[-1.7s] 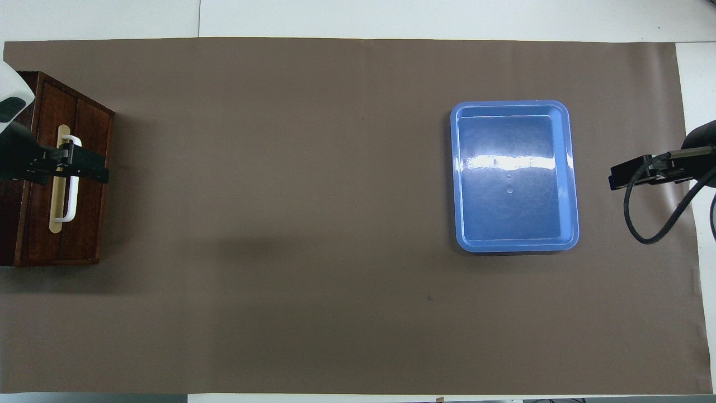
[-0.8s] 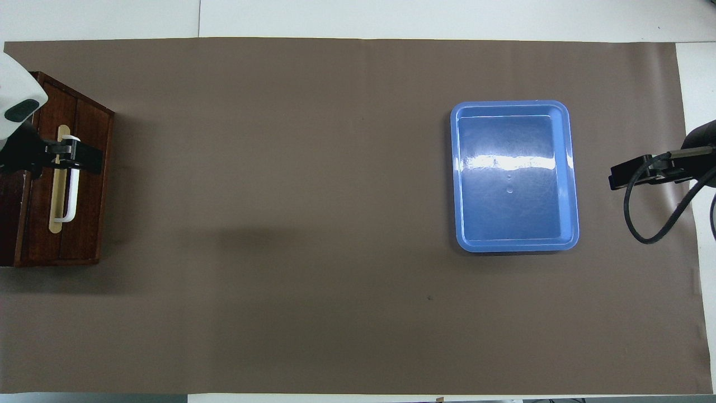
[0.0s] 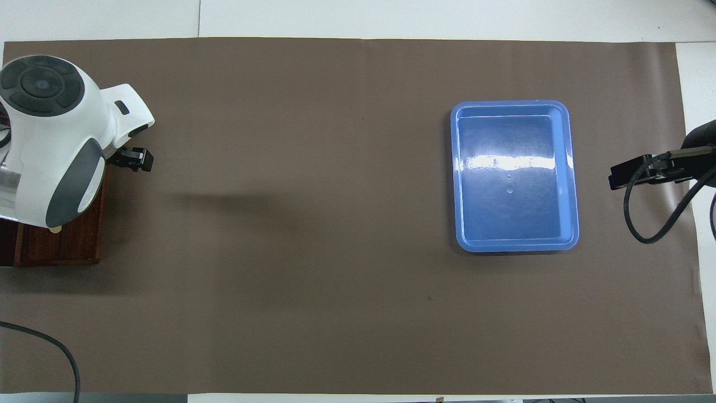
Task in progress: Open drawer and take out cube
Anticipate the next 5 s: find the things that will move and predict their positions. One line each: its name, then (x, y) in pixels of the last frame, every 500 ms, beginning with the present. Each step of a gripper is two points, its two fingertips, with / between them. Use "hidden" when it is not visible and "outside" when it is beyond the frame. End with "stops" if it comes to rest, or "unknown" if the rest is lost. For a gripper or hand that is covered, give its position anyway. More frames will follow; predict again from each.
wooden drawer with white handle: (51, 174) (51, 174) (51, 174) (51, 174) (51, 174) (51, 174) (51, 174) (58, 174) (67, 174) (77, 175) (83, 175)
robot's left gripper: (134, 165)/(80, 154) (114, 171)/(61, 161) (120, 172)/(69, 162) (151, 165)/(101, 159) (155, 163)/(104, 158) (124, 163)/(72, 158) (116, 162)/(65, 157) (137, 159)/(88, 155) (179, 154)/(132, 152) (193, 154)/(146, 153) (205, 156)/(160, 156)
robot's right gripper: (674, 175)/(615, 182) (674, 175)/(615, 182) (674, 175)/(615, 182) (680, 176)/(620, 181) (680, 176)/(620, 181) (680, 176)/(620, 181) (680, 176)/(620, 181) (680, 176)/(620, 181) (680, 176)/(620, 182) (678, 190)/(620, 200) (674, 175)/(613, 166)

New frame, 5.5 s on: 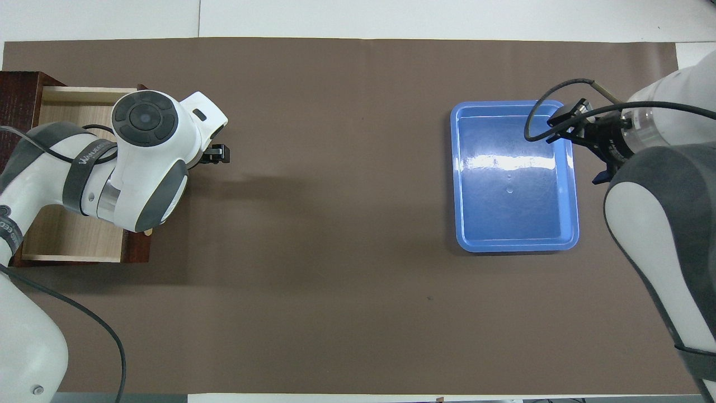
robot's left gripper: (212, 157)/(166, 157) (205, 154)/(158, 155) (183, 138)/(130, 144) (122, 115)/(79, 149) (86, 112)/(65, 157) (76, 125)/(51, 167) (84, 141)/(60, 182) (88, 146)/(70, 179) (80, 163)/(79, 163) (75, 147)/(64, 166) (84, 143)/(65, 186)
robot's right gripper: (595, 175)/(552, 138) (500, 165)/(482, 117) (442, 159)/(431, 110) (388, 157)/(377, 109) (380, 152)/(373, 104) (382, 162)/(371, 115) (392, 168)/(379, 120) (396, 172)/(383, 124) (406, 171)/(398, 124) (404, 174)/(397, 127) (382, 165)/(380, 117)

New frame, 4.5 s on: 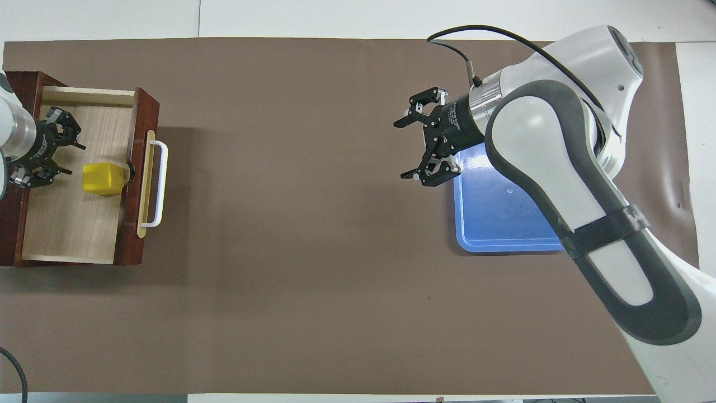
yellow cube: (104, 178) (104, 178) (104, 178) (104, 178) (103, 173) (95, 151) (131, 138) (226, 155) (286, 169) (299, 172) (310, 172)
robot's left gripper: (75, 146)/(64, 167) (86, 143)/(66, 186) (101, 155)/(88, 196) (92, 160)/(85, 193) (91, 162)/(87, 188) (66, 132)/(65, 161) (117, 123)/(120, 153) (230, 152)/(233, 181) (272, 157)/(277, 185) (283, 161)/(288, 189) (294, 163)/(300, 190)
robot's right gripper: (403, 174)/(396, 127) (381, 165)/(379, 117) (364, 171)/(362, 122) (363, 172)/(360, 123) (362, 174)/(358, 126) (362, 175)/(358, 127) (362, 175)/(358, 127) (362, 175)/(358, 127) (362, 175)/(359, 127) (352, 184)/(344, 136) (341, 189)/(330, 142)

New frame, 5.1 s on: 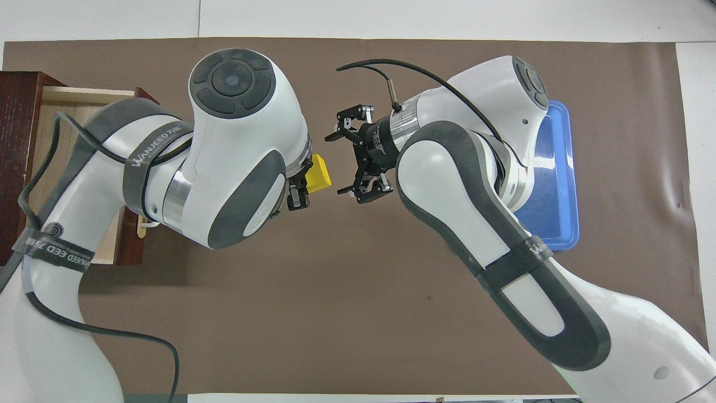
wooden drawer with white handle: (86, 176) (86, 176) (86, 176) (86, 176) (86, 176) (86, 176) (86, 176) (78, 175) (59, 174) (51, 174) (51, 174)
yellow cube: (311, 172) (312, 172) (312, 170) (312, 169) (311, 167) (325, 156) (386, 130) (482, 119) (508, 143) (504, 164) (506, 179)
robot's left gripper: (294, 163)/(300, 190) (294, 161)/(300, 189) (295, 160)/(301, 188) (294, 158)/(300, 185) (277, 141)/(289, 188) (202, 132)/(208, 177) (154, 132)/(155, 176) (119, 126)/(116, 171) (56, 128)/(54, 173) (55, 130)/(48, 175) (46, 135)/(12, 179)
robot's right gripper: (340, 188)/(329, 140) (332, 192)/(319, 145) (322, 189)/(310, 143) (318, 182)/(310, 154) (318, 181)/(310, 153) (332, 169)/(325, 141) (435, 129)/(431, 101) (511, 136)/(510, 111) (504, 157)/(504, 134) (501, 180)/(500, 158) (504, 191)/(503, 168)

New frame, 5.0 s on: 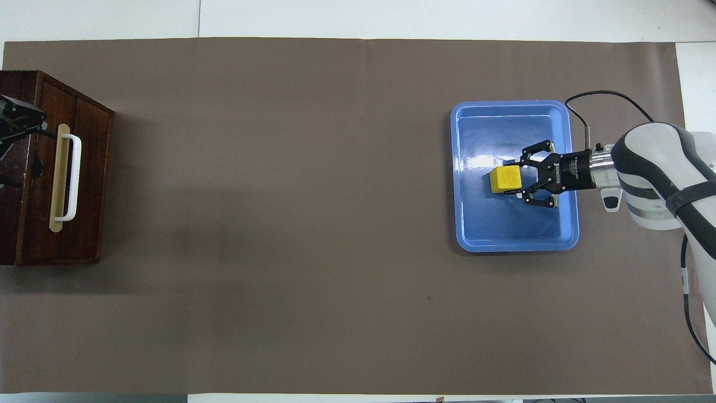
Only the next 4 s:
robot's left gripper: (45, 134)/(12, 179) (69, 161)/(13, 184) (76, 178)/(18, 184) (73, 198)/(13, 199) (87, 200)/(30, 200) (82, 198)/(23, 198) stops
robot's right gripper: (504, 190)/(503, 168) (506, 194)/(505, 170) (531, 190)/(523, 149) (589, 189)/(558, 150) (661, 183)/(604, 169) (666, 185)/(608, 179) (666, 192)/(608, 190) (666, 190)/(608, 193) (671, 190)/(612, 196)

